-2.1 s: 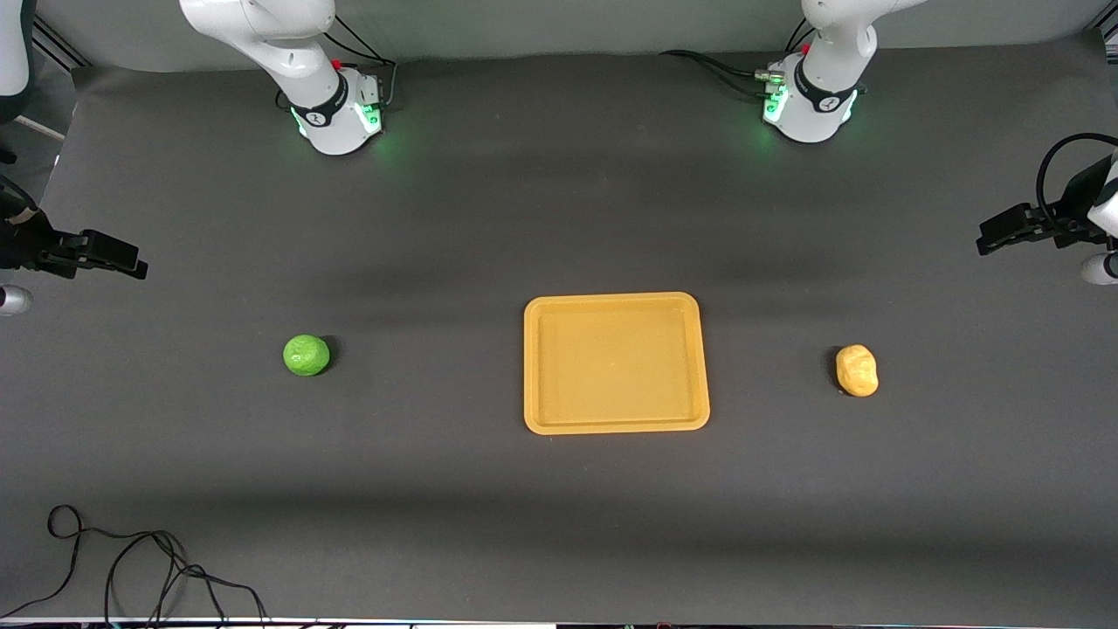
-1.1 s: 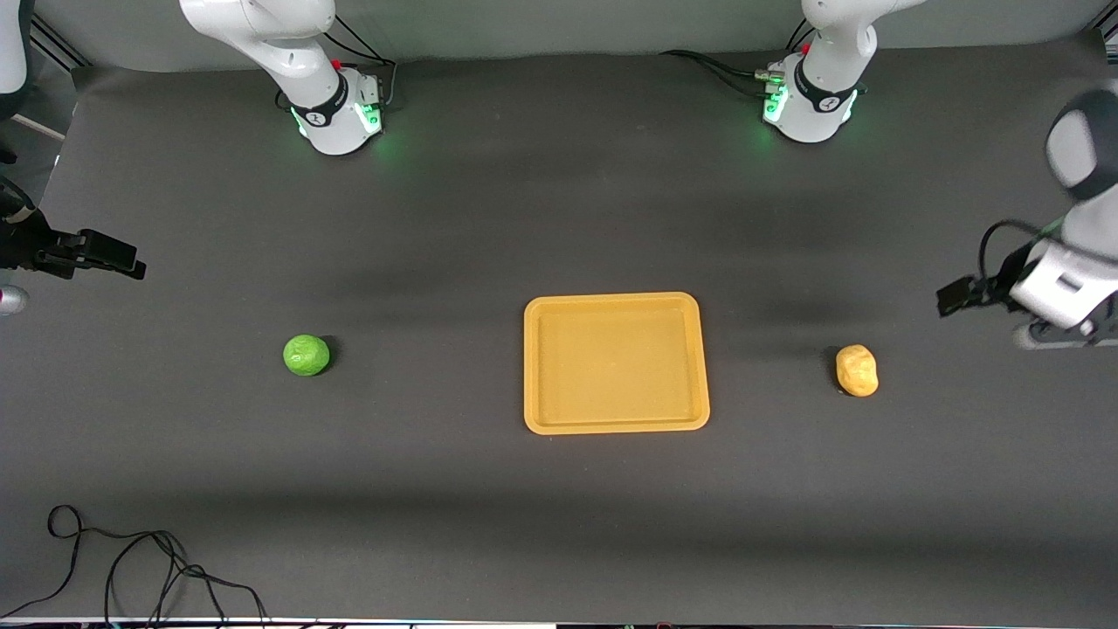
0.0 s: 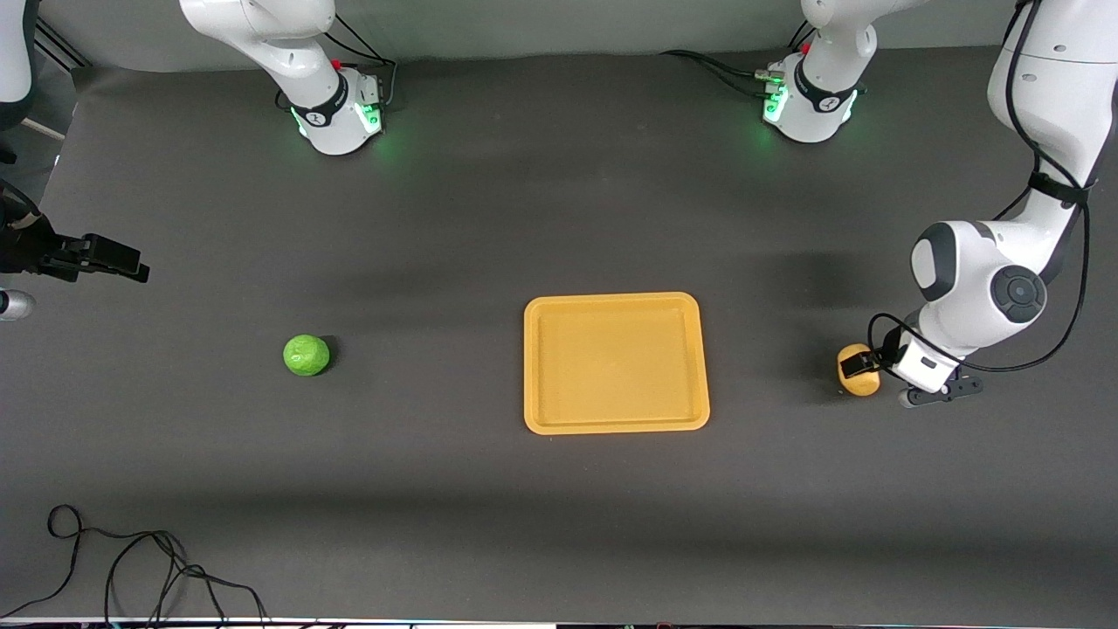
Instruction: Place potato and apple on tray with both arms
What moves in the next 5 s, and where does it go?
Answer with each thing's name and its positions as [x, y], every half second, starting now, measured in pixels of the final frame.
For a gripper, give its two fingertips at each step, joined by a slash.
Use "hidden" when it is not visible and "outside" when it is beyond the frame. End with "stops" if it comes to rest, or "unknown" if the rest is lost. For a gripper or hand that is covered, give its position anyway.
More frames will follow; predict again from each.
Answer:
yellow potato: [856, 370] [852, 372] [843, 367] [802, 347] [702, 325] hidden hidden [680, 353] stops
robot's left gripper: [847, 375]/[890, 365] [837, 381]/[871, 373] [833, 386]/[861, 379] [789, 362]/[822, 353] [692, 334]/[725, 324] [661, 361]/[691, 350] [657, 367]/[697, 352] [677, 376]/[722, 355] [801, 351]/[859, 335] [971, 267]/[1043, 257] [983, 245]/[1061, 238]
robot's right gripper: [79, 275]/[144, 275] [80, 276]/[145, 276] [81, 276]/[145, 276] [82, 277]/[146, 277] [82, 277]/[146, 278] [96, 279]/[161, 277] [114, 290]/[180, 283] [181, 320]/[238, 314] [223, 332]/[272, 329] [266, 361]/[311, 357] [277, 364]/[322, 359]

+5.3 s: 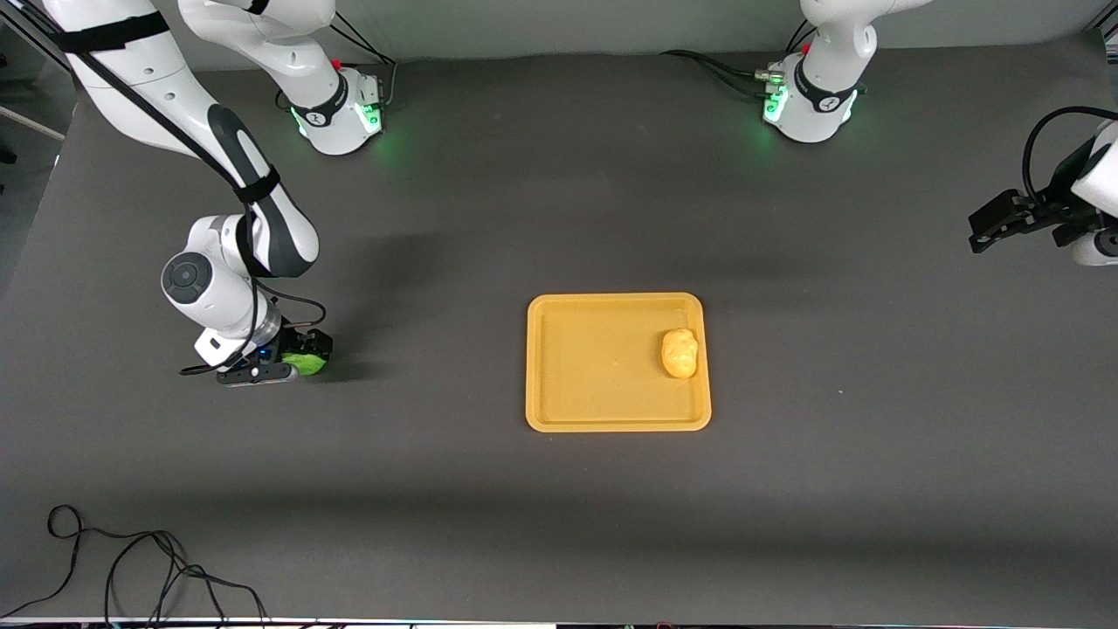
green apple: [304, 355] [283, 364] [317, 366] [421, 359] [497, 359] [557, 362] [604, 365] stops
robot's left gripper: [977, 246]/[1055, 240] [977, 245]/[1056, 241] [976, 245]/[1055, 241] [971, 240]/[1050, 240] [971, 238]/[1051, 239] [971, 238]/[1050, 239] [965, 236]/[1045, 239] stops
robot's right gripper: [281, 360]/[325, 356] [283, 358]/[318, 354] [228, 371]/[271, 365] [351, 368]/[399, 365] [552, 330]/[596, 335] [593, 350]/[632, 353] [586, 360]/[622, 363] [580, 358]/[627, 363] [528, 323]/[587, 328] [334, 330]/[403, 325] [175, 303]/[243, 298]

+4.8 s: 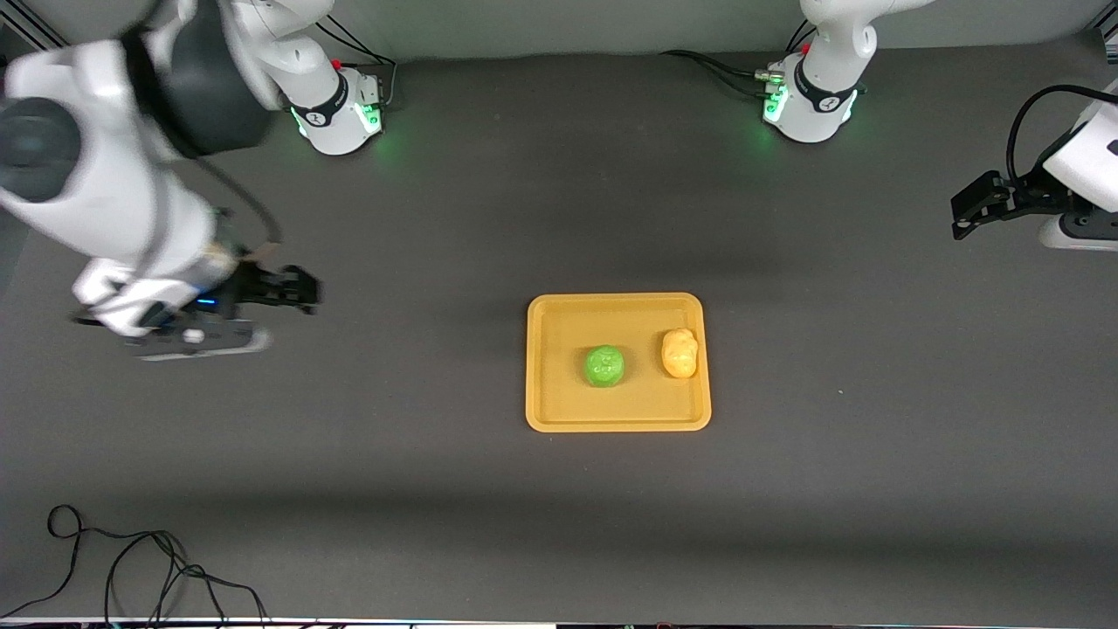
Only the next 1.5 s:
robot's right gripper: [233, 313]/[302, 307] [109, 288]/[177, 286] [73, 284]/[140, 283] [83, 269]/[149, 268]

